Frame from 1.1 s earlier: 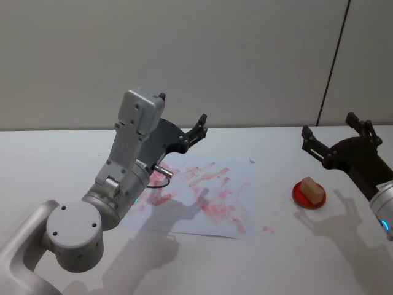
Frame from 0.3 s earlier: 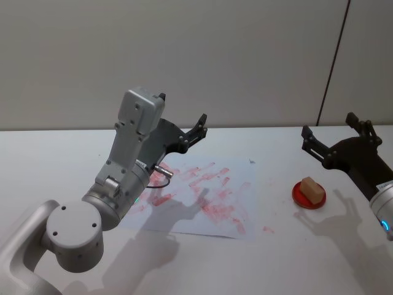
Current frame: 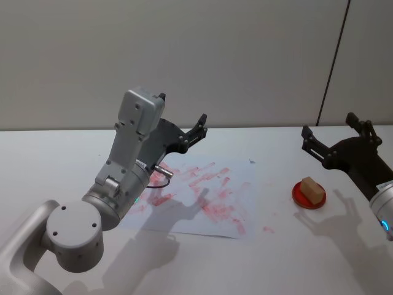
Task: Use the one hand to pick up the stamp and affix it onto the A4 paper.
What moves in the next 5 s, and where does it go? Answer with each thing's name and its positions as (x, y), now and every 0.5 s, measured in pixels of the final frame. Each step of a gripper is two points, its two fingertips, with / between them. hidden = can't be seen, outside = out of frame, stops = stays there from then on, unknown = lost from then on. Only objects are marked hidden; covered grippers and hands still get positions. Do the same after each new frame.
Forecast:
wooden stamp block: (313, 191) (313, 191) (313, 191) (313, 191) (313, 191) (313, 191) (313, 191) (314, 190) (310, 185) (286, 167) (246, 157)
robot's right gripper: (305, 132)/(346, 119) (306, 133)/(347, 120) (321, 156)/(362, 144) (320, 182)/(360, 170) (313, 191)/(351, 180) (303, 193)/(339, 181) (299, 191)/(330, 180) (305, 188)/(320, 183) (308, 187)/(316, 184) (287, 163)/(296, 160) (241, 150)/(249, 147)

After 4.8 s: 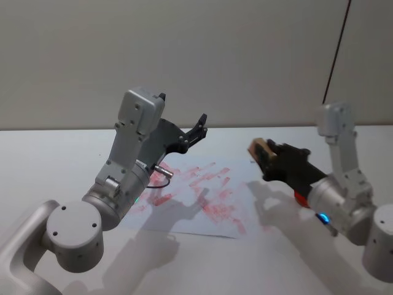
wooden stamp block: (261, 152) (225, 166) (216, 192) (216, 199) (216, 195) (238, 155) (301, 155) (317, 170) (318, 180) (317, 184) (315, 188)
robot's right gripper: (257, 149)/(265, 146) (221, 164)/(228, 160) (210, 191)/(217, 186) (211, 200)/(218, 195) (211, 195)/(217, 191) (232, 154)/(239, 150) (295, 153)/(303, 150) (313, 169)/(321, 165) (313, 179)/(321, 175) (312, 183)/(319, 179) (305, 187)/(321, 177)

